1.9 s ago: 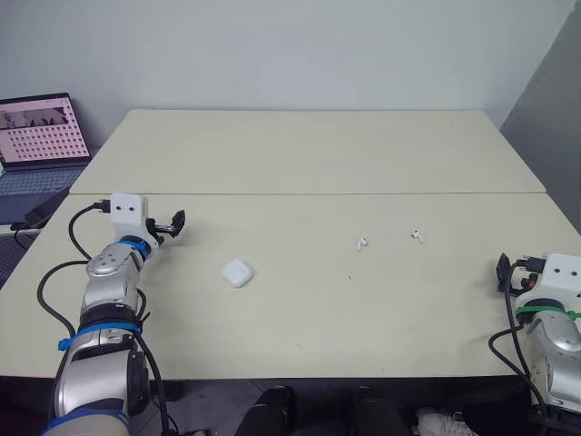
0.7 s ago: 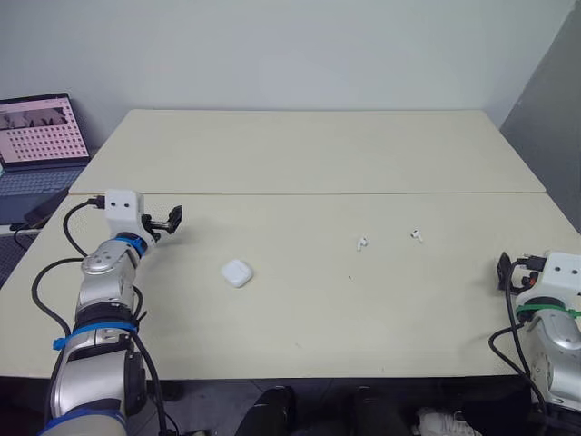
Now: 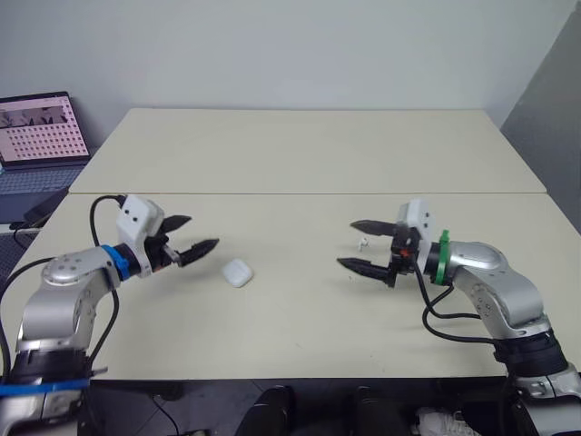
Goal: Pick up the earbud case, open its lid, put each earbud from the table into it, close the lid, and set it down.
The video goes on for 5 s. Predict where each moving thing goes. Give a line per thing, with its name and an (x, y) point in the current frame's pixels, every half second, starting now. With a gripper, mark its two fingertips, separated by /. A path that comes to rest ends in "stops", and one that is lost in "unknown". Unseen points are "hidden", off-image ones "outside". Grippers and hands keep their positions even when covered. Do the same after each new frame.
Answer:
white earbud case: (237, 273) (237, 273) (265, 247) (293, 220) (307, 208) (324, 201) (330, 210) (333, 223) (334, 226) (333, 221) (334, 207)
left gripper: (192, 218)/(219, 240) (231, 257)/(255, 281) (266, 229)/(279, 259) (300, 200)/(303, 237) (316, 189)/(313, 228) (316, 180)/(321, 227) (322, 191)/(324, 230) (331, 207)/(326, 233) (330, 218)/(328, 233) (327, 214)/(328, 228) (325, 204)/(332, 216)
right gripper: (337, 260)/(350, 224) (320, 286)/(324, 243) (310, 260)/(322, 226) (301, 233)/(319, 210) (292, 219)/(312, 205) (308, 209)/(324, 199) (316, 218)/(331, 205) (321, 232)/(337, 215) (322, 236)/(338, 218) (330, 236)/(344, 199) (334, 211)/(357, 178)

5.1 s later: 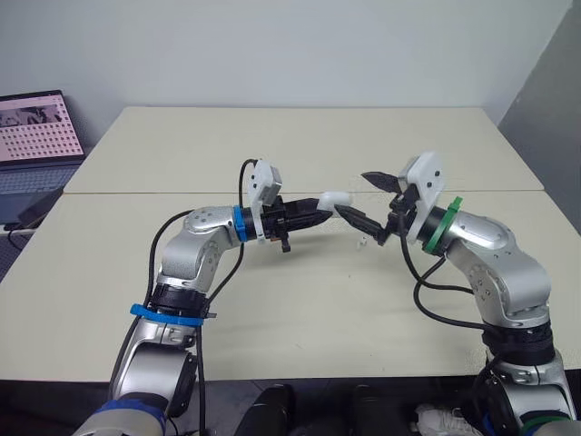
white earbud case: (334, 204) (336, 203) (339, 206) (338, 207) (328, 187) (314, 176) (299, 167) (299, 170) (299, 178) stops
white earbud: (361, 243) (361, 243) (361, 243) (361, 243) (361, 243) hidden hidden hidden (483, 312) (501, 309) (509, 313)
left gripper: (325, 202)/(333, 213) (326, 201)/(334, 213) (330, 203)/(339, 215) (328, 204)/(336, 216) (318, 189)/(328, 199) (305, 180)/(316, 188) (290, 172)/(303, 178) (290, 175)/(303, 181) (290, 183)/(303, 189) stops
right gripper: (334, 205)/(360, 174) (329, 200)/(355, 169) (358, 191)/(384, 163) (340, 211)/(364, 180) (356, 202)/(382, 180) (356, 219)/(379, 204) (352, 243)/(370, 235) (392, 265)/(397, 258) (480, 318)/(478, 307) (497, 316)/(491, 292) (505, 322)/(499, 300)

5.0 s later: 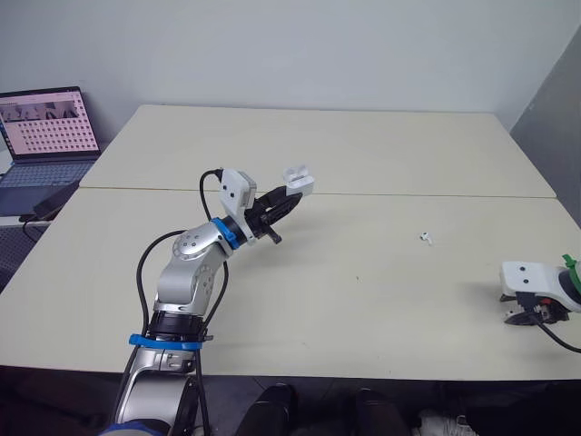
white earbud case: (299, 182) (299, 181) (302, 181) (316, 183) (329, 175) (327, 168) (328, 166) (328, 164) (326, 166) (316, 171) (311, 173)
white earbud: (509, 313) (508, 312) (480, 280) (364, 150) (328, 133) (327, 145) (326, 152) (325, 159) (322, 164) (311, 171) (307, 173)
white earbud: (426, 239) (425, 238) (424, 238) (426, 238) hidden hidden hidden hidden hidden (412, 233) (412, 233)
left gripper: (290, 186)/(303, 193) (291, 185)/(304, 192) (294, 185)/(306, 192) (308, 187)/(319, 194) (321, 179)/(333, 186) (320, 171)/(333, 177) (320, 170)/(333, 177) (320, 169)/(333, 176) (319, 169)/(332, 176) (308, 176)/(320, 182) (304, 178)/(316, 185)
right gripper: (505, 322)/(499, 300) (505, 319)/(501, 304) (478, 286)/(477, 276) (356, 155)/(364, 145) (319, 135)/(330, 127) (319, 147)/(330, 139) (315, 153)/(331, 144) (312, 159)/(331, 149) (333, 152)/(355, 143) (386, 201)/(410, 192) (405, 226)/(425, 219)

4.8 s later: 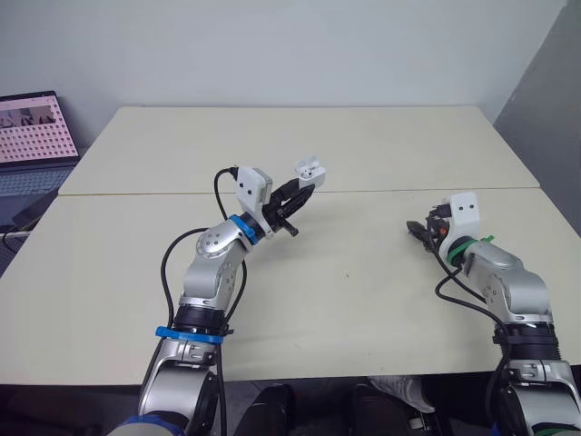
white earbud case: (311, 173) (311, 173) (311, 173) (311, 177) (311, 180) (311, 183) (327, 180) (338, 178) (340, 178) (342, 181) (344, 184)
white earbud: (307, 173) (307, 173) (307, 173) (307, 177) (307, 181) (308, 184) (322, 180) (333, 177) (336, 178) (337, 181) (337, 184)
white earbud: (412, 233) (412, 233) (455, 261) (473, 279) (491, 297) (508, 315) (417, 213) (355, 150) (350, 163) (351, 170) (351, 177)
left gripper: (303, 178)/(316, 184) (304, 179)/(317, 185) (304, 178)/(318, 184) (304, 181)/(317, 188) (304, 185)/(317, 191) (303, 188)/(317, 194) (318, 185)/(332, 192) (330, 183)/(342, 190) (332, 183)/(346, 190) (333, 185)/(347, 193) (334, 187)/(347, 197)
right gripper: (406, 222)/(431, 213) (403, 233)/(416, 228) (449, 264)/(456, 257) (468, 283)/(472, 275) (487, 301)/(488, 292) (506, 320)/(505, 310) (411, 215)/(416, 208) (347, 150)/(356, 144) (343, 163)/(352, 155) (356, 158)/(369, 149) (370, 153)/(385, 143)

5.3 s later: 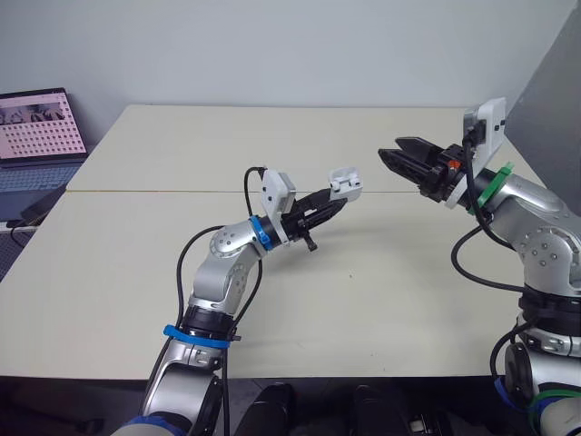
right gripper: (378, 150)/(395, 139) (351, 158)/(369, 144) (325, 166)/(344, 149) (320, 175)/(340, 156) (316, 183)/(335, 163) (319, 185)/(338, 164) (325, 178)/(328, 173) (324, 183)/(329, 175) (320, 190)/(334, 171) (322, 192)/(334, 172) (324, 194)/(335, 174)

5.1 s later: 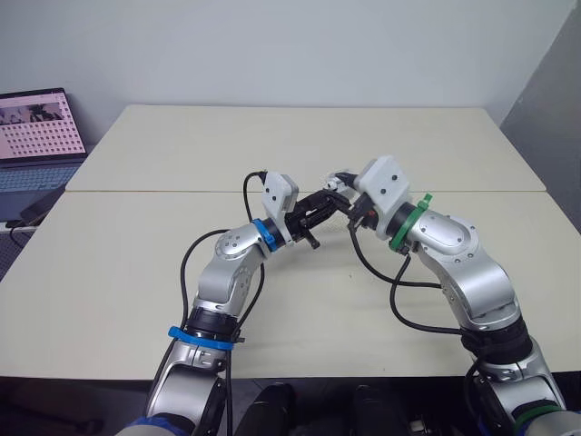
white earbud case: (340, 185) (341, 185) (342, 185) (348, 188) (354, 192) (355, 192) (353, 194) (357, 203) (366, 216) (363, 219) (355, 220)
white earbud: (333, 185) (334, 185) (335, 185) (340, 188) (347, 191) (348, 190) (347, 193) (351, 204) (360, 217) hidden hidden
white earbud: (346, 185) (346, 185) hidden hidden hidden (363, 190) (361, 191) (365, 201) (374, 214) hidden hidden
left gripper: (330, 190)/(342, 199) (331, 190)/(343, 199) (332, 190)/(344, 199) (337, 192)/(349, 202) (343, 196)/(356, 206) (344, 196)/(357, 206) (342, 198)/(354, 208) (345, 207)/(357, 217) (354, 218)/(365, 231) (352, 220)/(364, 232) (344, 221)/(356, 230)
right gripper: (324, 194)/(335, 174) (328, 193)/(339, 175) (329, 191)/(333, 180) (332, 193)/(336, 182) (339, 197)/(342, 184) (342, 197)/(347, 180) (355, 166)/(363, 148) (362, 162)/(371, 148) (359, 202)/(363, 196) (365, 192)/(370, 188) (371, 167)/(375, 162)

